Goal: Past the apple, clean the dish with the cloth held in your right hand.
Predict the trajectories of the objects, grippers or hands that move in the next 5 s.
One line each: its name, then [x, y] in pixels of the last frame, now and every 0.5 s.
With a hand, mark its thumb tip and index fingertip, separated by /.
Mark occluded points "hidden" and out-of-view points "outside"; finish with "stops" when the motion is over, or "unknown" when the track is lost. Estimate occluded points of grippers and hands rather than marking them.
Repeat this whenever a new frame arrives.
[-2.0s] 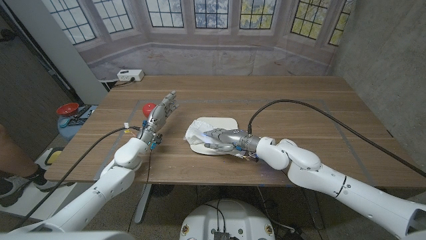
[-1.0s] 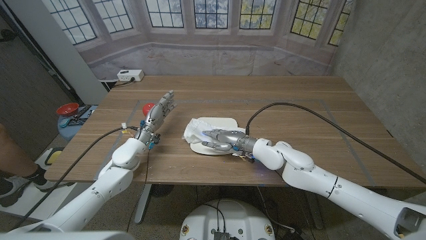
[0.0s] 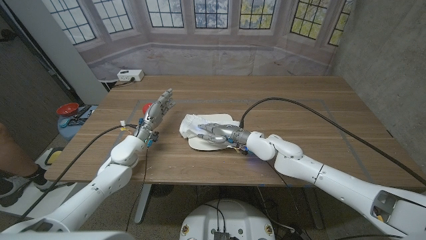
white cloth: [205, 129] [207, 126] [209, 123] [212, 120] [213, 121] [213, 123] [214, 127] [214, 130] stops
white square dish: [211, 132] [212, 130] [214, 127] [216, 124] [217, 125] [217, 127] [218, 128] stops
right robot hand: [197, 135]/[198, 126] [199, 132]/[200, 123] [202, 128]/[203, 119] [205, 124]/[206, 116] [206, 125]/[207, 117] [206, 127]/[207, 120] [206, 130]/[207, 123] [206, 133]/[207, 125] [206, 135]/[207, 127] stops

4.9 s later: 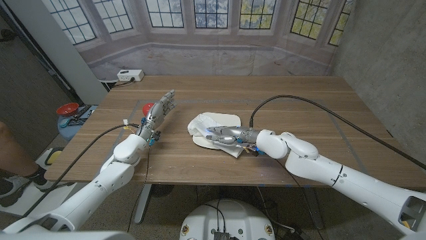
white cloth: [214, 134] [210, 131] [212, 127] [220, 122] [220, 123] [221, 124] [221, 126] [220, 128] [219, 131] stops
white square dish: [217, 131] [214, 129] [215, 126] [222, 122] [222, 123] [223, 124] [223, 125] [222, 127] [221, 128] stops
right robot hand: [206, 137]/[206, 129] [203, 135]/[204, 126] [205, 130]/[206, 122] [213, 123]/[214, 116] [213, 124]/[214, 117] [213, 126]/[214, 119] [213, 127]/[214, 120] [210, 129]/[211, 123] [208, 132]/[208, 125] [205, 133]/[206, 127] [204, 134]/[204, 127]

